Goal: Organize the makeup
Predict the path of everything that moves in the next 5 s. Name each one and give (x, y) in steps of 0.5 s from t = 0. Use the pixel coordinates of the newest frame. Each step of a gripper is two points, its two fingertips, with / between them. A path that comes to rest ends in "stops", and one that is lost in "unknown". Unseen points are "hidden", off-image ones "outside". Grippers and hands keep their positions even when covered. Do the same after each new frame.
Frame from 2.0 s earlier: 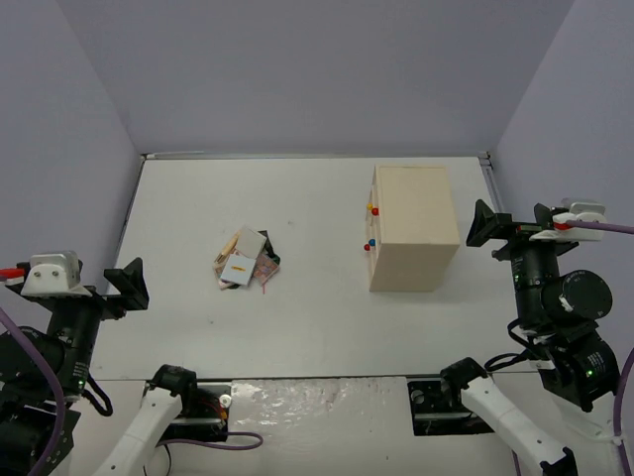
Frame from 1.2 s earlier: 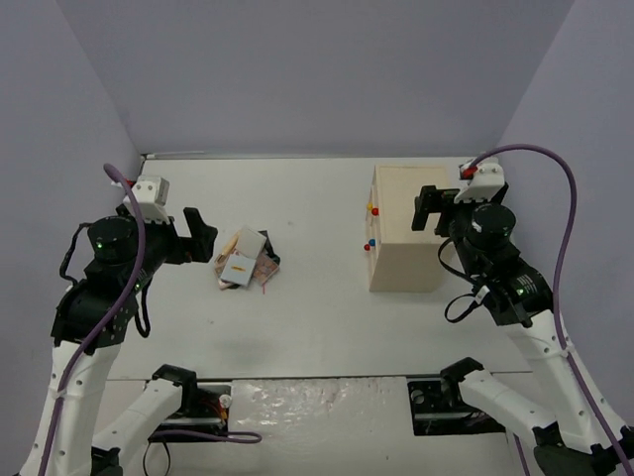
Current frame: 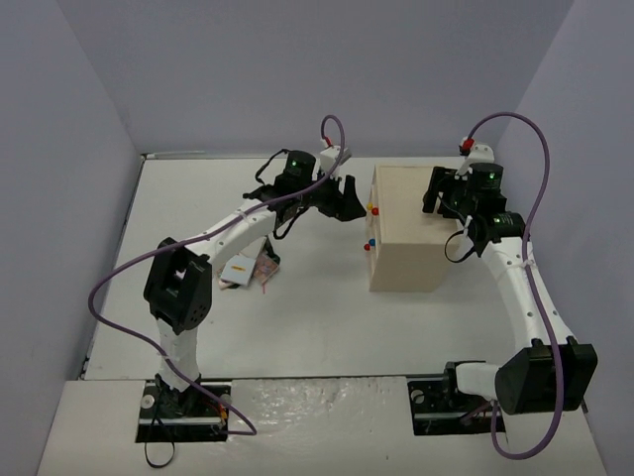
cream drawer with red knob: (404, 213) (404, 213) (404, 213) (404, 213) (404, 213) (400, 215) (392, 217) (386, 218) (382, 219) (378, 219) (376, 219)
robot's left gripper: (352, 207)/(367, 214) (367, 209)/(372, 220) (376, 212)/(379, 223) (377, 214)/(378, 219) (376, 215)/(377, 220) (371, 216)/(372, 221) (357, 220)/(359, 226) (353, 223)/(355, 228) (349, 223)/(350, 228) (341, 222)/(342, 227) (319, 212)/(330, 235)
robot's right gripper: (426, 198)/(453, 200) (423, 197)/(449, 198) (425, 196)/(448, 196) (431, 195)/(447, 195) (449, 191)/(451, 191) (450, 191)/(452, 191) (450, 191)/(451, 191) (448, 191)/(450, 191) (449, 191)/(450, 191) (449, 191)/(450, 191) (446, 187)/(478, 190)

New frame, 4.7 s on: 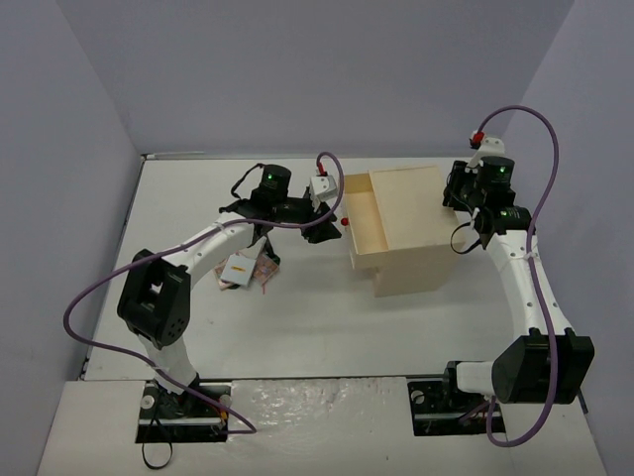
off-white square makeup case: (250, 243) (250, 243) (250, 243) (250, 243) (250, 243) (248, 244) (246, 245) (253, 230) (301, 186) (334, 184) (356, 195)
robot's left gripper: (336, 221)/(340, 232) (306, 201)/(323, 225) (233, 219)/(271, 225) (233, 234)/(268, 227) (238, 236)/(264, 227) (245, 240)/(259, 235) (248, 238)/(253, 237) (243, 228)/(248, 227) (291, 182)/(296, 181) (350, 181)/(354, 181) (353, 179)/(365, 176)
robot's right gripper: (450, 191)/(458, 192) (445, 178)/(483, 182) (429, 173)/(473, 171) (412, 197)/(453, 193) (407, 205)/(448, 200) (406, 209)/(448, 203) (409, 208)/(451, 203) (409, 207)/(452, 203) (417, 206)/(460, 203) (423, 205)/(468, 204) (425, 206)/(469, 205)

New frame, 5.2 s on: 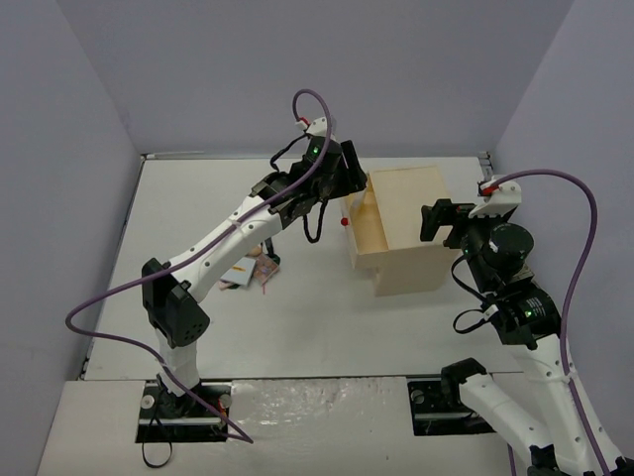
robot's left gripper: (343, 182)/(363, 177) (333, 178)/(343, 178) (365, 196)/(367, 196) (361, 196)/(363, 197) (353, 186)/(355, 186) (351, 188)/(357, 190) (349, 197)/(356, 199) (357, 203)/(366, 205) (275, 189)/(301, 192) (231, 255)/(264, 266) (231, 272)/(256, 285)
robot's right gripper: (424, 206)/(469, 205) (420, 207)/(465, 204) (420, 208)/(465, 205) (420, 208)/(465, 205) (420, 208)/(465, 205) (419, 209)/(463, 205) (418, 210)/(463, 207) (418, 210)/(463, 207) (417, 211)/(462, 207) (414, 214)/(458, 209) (413, 217)/(457, 211)

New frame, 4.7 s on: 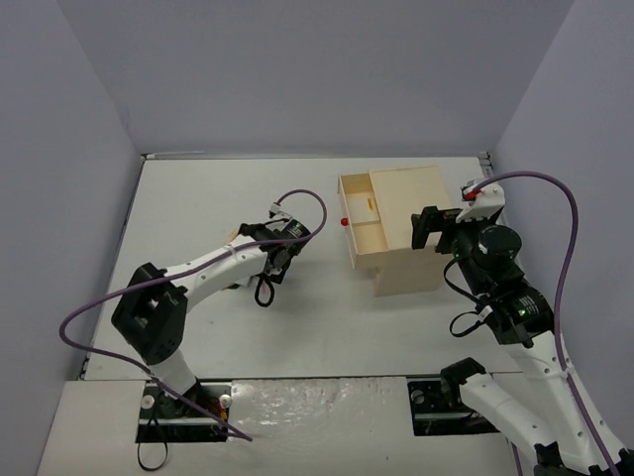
pale blue square makeup case: (239, 271) (240, 271) (240, 271) (243, 270) (249, 270) hidden (300, 199) (360, 201) (364, 199) (373, 204) (379, 214)
robot's left gripper: (232, 260)/(262, 272) (232, 275)/(252, 285) (237, 274)/(250, 282) (240, 276)/(246, 280) (246, 269)/(249, 271) (244, 239)/(249, 241) (295, 204)/(301, 203) (355, 211)/(360, 210) (359, 209)/(364, 207) (367, 212)/(378, 208) (357, 202)/(383, 195)
robot's right gripper: (414, 215)/(458, 210) (413, 217)/(457, 211) (412, 218)/(456, 212) (412, 218)/(456, 212) (412, 218)/(456, 212) (412, 218)/(456, 212) (415, 218)/(459, 212) (425, 219)/(470, 215) (428, 220)/(475, 216) stops

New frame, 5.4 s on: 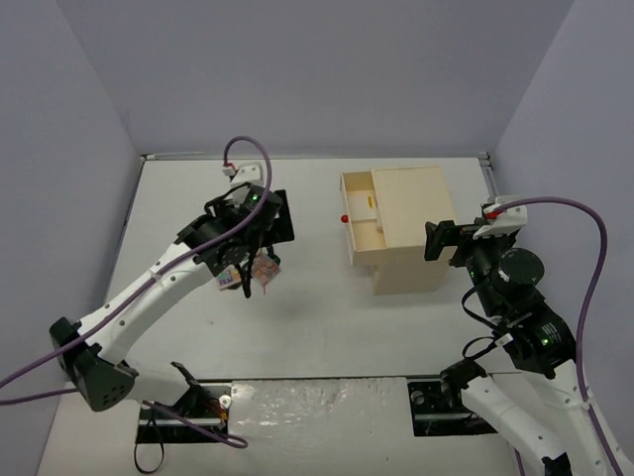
robot's left gripper: (245, 231)/(285, 224) (200, 277)/(235, 266) (211, 279)/(241, 268) (215, 280)/(242, 269) (216, 280)/(239, 270) (213, 245)/(240, 238) (307, 185)/(332, 202) (344, 198)/(359, 222) (354, 190)/(369, 214) (359, 197)/(374, 221) (357, 194)/(372, 219)

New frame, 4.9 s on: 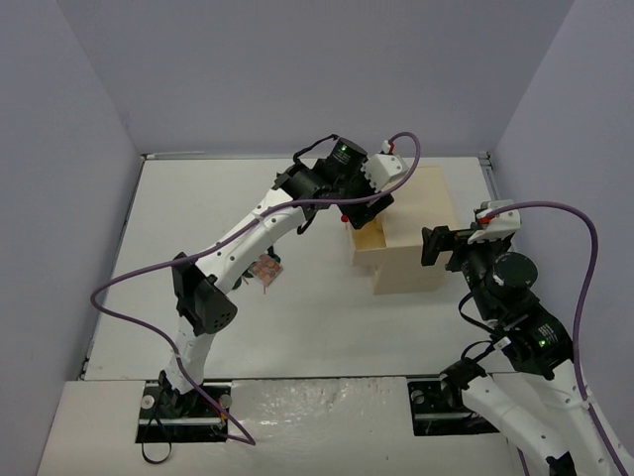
multicolored eyeshadow palette: hidden hidden (369, 202) (365, 218) (365, 224) stops
pink-brown eyeshadow palette: (266, 270) (266, 270) (266, 270) (266, 270) (266, 270) (266, 270) (266, 270) (266, 270) (267, 270) (267, 260) (267, 247)
robot's left gripper: (358, 195)/(372, 218) (356, 195)/(374, 223) (351, 191)/(363, 211) (347, 188)/(362, 209) (293, 179)/(327, 192) (233, 260)/(270, 251) (249, 274)/(277, 255) (252, 274)/(277, 254) (254, 275)/(275, 258) (254, 278)/(275, 261) (247, 269)/(269, 255)

